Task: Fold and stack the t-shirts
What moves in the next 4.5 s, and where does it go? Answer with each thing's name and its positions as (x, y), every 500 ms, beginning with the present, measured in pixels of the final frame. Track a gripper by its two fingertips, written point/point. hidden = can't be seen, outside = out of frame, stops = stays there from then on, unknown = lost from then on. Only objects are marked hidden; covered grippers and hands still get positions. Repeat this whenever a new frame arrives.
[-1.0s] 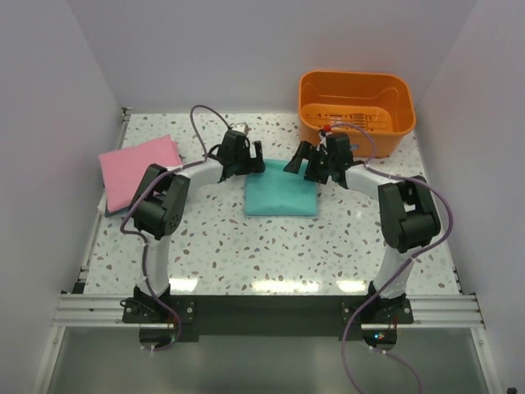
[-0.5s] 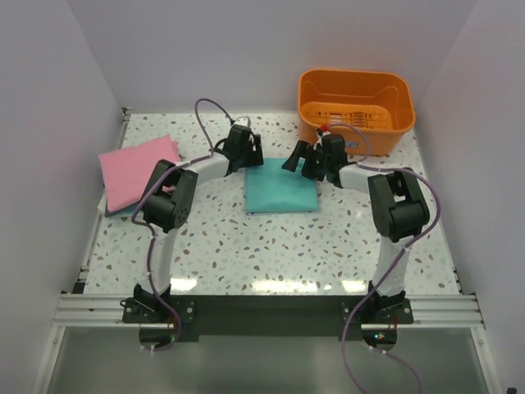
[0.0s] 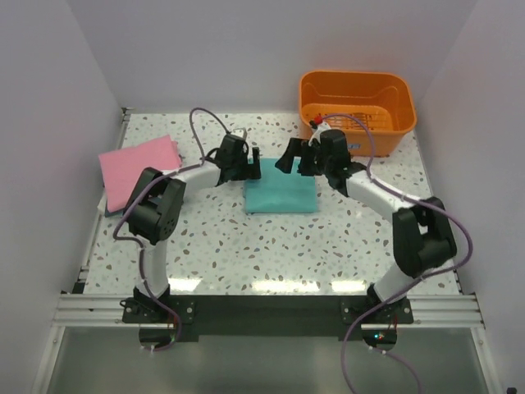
folded teal t-shirt: (281, 185) (281, 187) (259, 187) (225, 178) (188, 163) (167, 158) (153, 159) (143, 165) stops
robot's left gripper: (237, 175)/(260, 174) (246, 182)/(262, 182) (245, 180)/(245, 180) (201, 152)/(201, 152) (164, 132)/(164, 132) (142, 138)/(142, 138) (121, 145)/(121, 145) (88, 143)/(118, 144) (110, 97)/(145, 89) (231, 192)/(259, 198)
robot's right gripper: (277, 165)/(299, 166) (307, 195)/(331, 195) (337, 207)/(365, 211) (340, 210)/(368, 214) (340, 211)/(368, 215) (340, 212)/(368, 215) (340, 212)/(369, 215) (339, 212)/(368, 216) (343, 210)/(372, 215) (351, 208)/(380, 217)

